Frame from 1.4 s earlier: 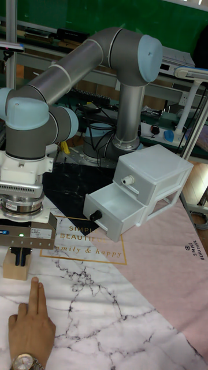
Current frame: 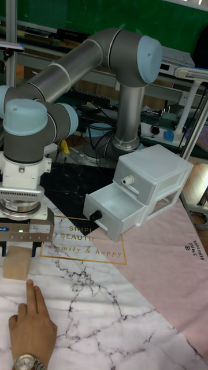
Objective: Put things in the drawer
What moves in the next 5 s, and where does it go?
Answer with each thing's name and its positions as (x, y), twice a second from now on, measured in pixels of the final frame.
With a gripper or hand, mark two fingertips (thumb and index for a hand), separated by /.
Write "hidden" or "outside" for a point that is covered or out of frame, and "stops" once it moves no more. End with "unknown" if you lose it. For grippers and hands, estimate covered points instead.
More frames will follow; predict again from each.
robot gripper: (4, 256)/(33, 257) (2, 258)/(35, 260) (1, 260)/(36, 262) (0, 262)/(37, 265) (0, 265)/(34, 269) (0, 266)/(33, 271) (0, 265)/(35, 271) (0, 264)/(36, 270) (0, 264)/(36, 270) (1, 264)/(33, 270) (1, 265)/(30, 269)
human hand: (49, 322)/(36, 286) (49, 324)/(37, 292) (49, 325)/(38, 297) (49, 326)/(38, 301) (48, 325)/(37, 297) (47, 321)/(38, 292) (46, 311)/(41, 284) (45, 301)/(43, 276) (45, 301)/(44, 275) (46, 308)/(42, 282) (47, 316)/(41, 289)

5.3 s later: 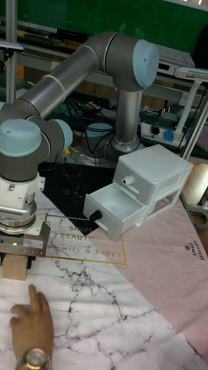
wooden block: (16, 264) (19, 250) (21, 236) (25, 227) (29, 216) (36, 212) (44, 211) (52, 210) (59, 211) (67, 213) (81, 209)
robot gripper: (1, 266)/(29, 269) (4, 251)/(33, 254) (6, 237)/(37, 240) (9, 228)/(40, 231) (13, 218)/(44, 221) (20, 215)/(51, 218) (29, 213)/(59, 216) (37, 211)/(66, 215) (45, 213)/(73, 217) (52, 215)/(80, 219) (68, 210)/(94, 214)

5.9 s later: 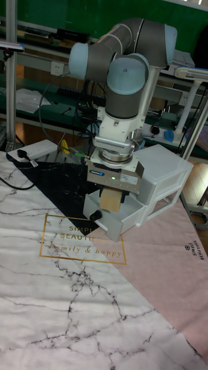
wooden block: (111, 199) (112, 199) (112, 200) (113, 201) (115, 203) (116, 203) (117, 203) (117, 206) (116, 211) (116, 214) (116, 214)
robot gripper: (100, 198)/(122, 203) (101, 198)/(123, 203) (102, 198)/(123, 204) (103, 199)/(124, 204) (106, 200)/(126, 205) (107, 200)/(127, 205) (107, 200)/(127, 205) (107, 200)/(128, 205) (107, 200)/(128, 205) (103, 201)/(124, 206) (93, 204)/(113, 208)

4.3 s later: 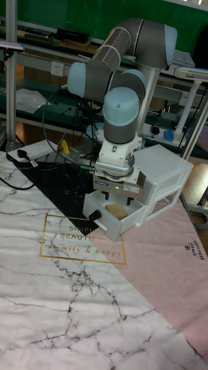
robot gripper: (107, 200)/(128, 205) (97, 203)/(118, 208) (87, 206)/(107, 210) (77, 210)/(96, 212) (76, 222)/(81, 223) (82, 226)/(86, 226) (81, 225)/(85, 224) (80, 223)/(84, 223) (81, 225)/(85, 224) (82, 226)/(87, 225) (83, 226)/(88, 225)

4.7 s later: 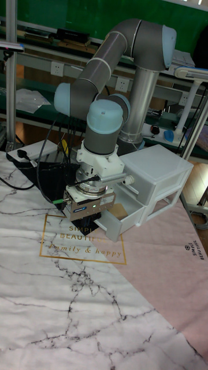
wooden block: (116, 214) (116, 214) (116, 214) (117, 214) (118, 213) (119, 212) stops
white drawer with black knob: (115, 210) (115, 210) (115, 210) (116, 210) (117, 209) (118, 208) stops
robot gripper: (83, 227)/(87, 226) (84, 226)/(88, 224) (85, 225)/(89, 223) (86, 223)/(90, 222) (88, 222)/(92, 220) (90, 220)/(94, 219) (91, 219)/(95, 218) (91, 219)/(95, 217) (91, 219)/(95, 217) (88, 222)/(92, 221) (84, 223)/(88, 221)

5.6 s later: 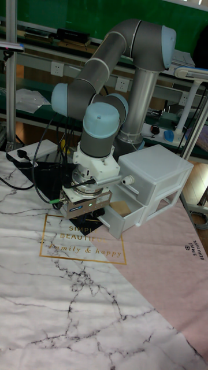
robot gripper: (79, 223)/(83, 221) (77, 225)/(81, 223) (74, 227)/(78, 226) (71, 229)/(75, 228) (75, 227)/(79, 226) (81, 224)/(85, 222) (86, 221)/(90, 219) (86, 219)/(90, 218) (87, 220)/(91, 218) (90, 219)/(93, 218) (92, 219)/(96, 217)

